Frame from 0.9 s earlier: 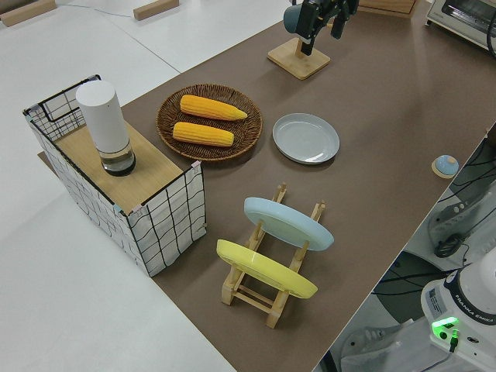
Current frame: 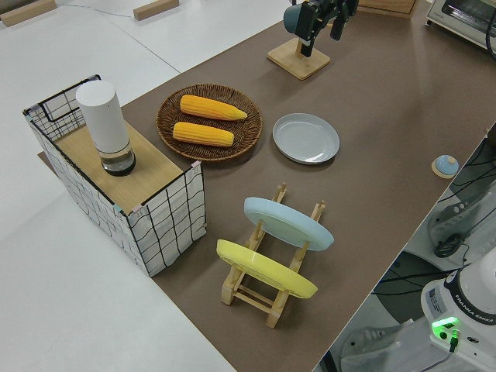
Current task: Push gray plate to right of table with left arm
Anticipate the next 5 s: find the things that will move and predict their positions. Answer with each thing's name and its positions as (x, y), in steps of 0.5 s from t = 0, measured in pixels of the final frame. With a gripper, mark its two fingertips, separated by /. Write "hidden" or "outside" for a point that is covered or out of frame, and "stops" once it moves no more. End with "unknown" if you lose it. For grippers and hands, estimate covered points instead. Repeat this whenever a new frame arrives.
gray plate: (306, 139) (306, 139) (306, 139) (306, 139) (306, 139) (306, 139) (306, 139) (307, 139) (309, 141) (318, 137) (339, 122)
black robot gripper: (305, 55)/(335, 39) (300, 70)/(329, 52) (295, 86)/(323, 68) (286, 114)/(312, 96) (282, 137)/(307, 119) (282, 157)/(306, 138) (283, 167)/(303, 151) (286, 167)/(299, 156) (289, 164)/(297, 157) (299, 156)/(303, 152) (322, 139)/(326, 136)

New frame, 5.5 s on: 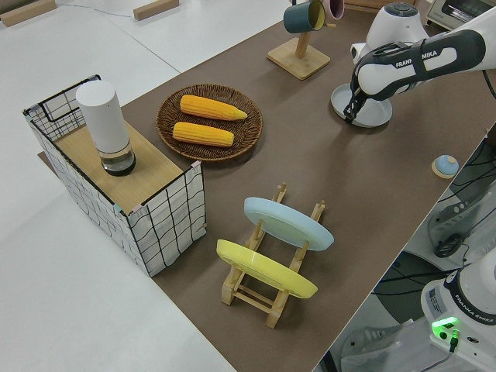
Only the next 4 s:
gray plate: (361, 105) (390, 90) (409, 82) (421, 76) stops
black robot gripper: (347, 122)/(350, 119) (380, 106)/(383, 103) (401, 98)/(404, 94) (414, 92)/(417, 88) (417, 88)/(422, 84) (409, 83)/(419, 77) (394, 73)/(407, 63) (378, 63)/(396, 49) (369, 57)/(389, 41)

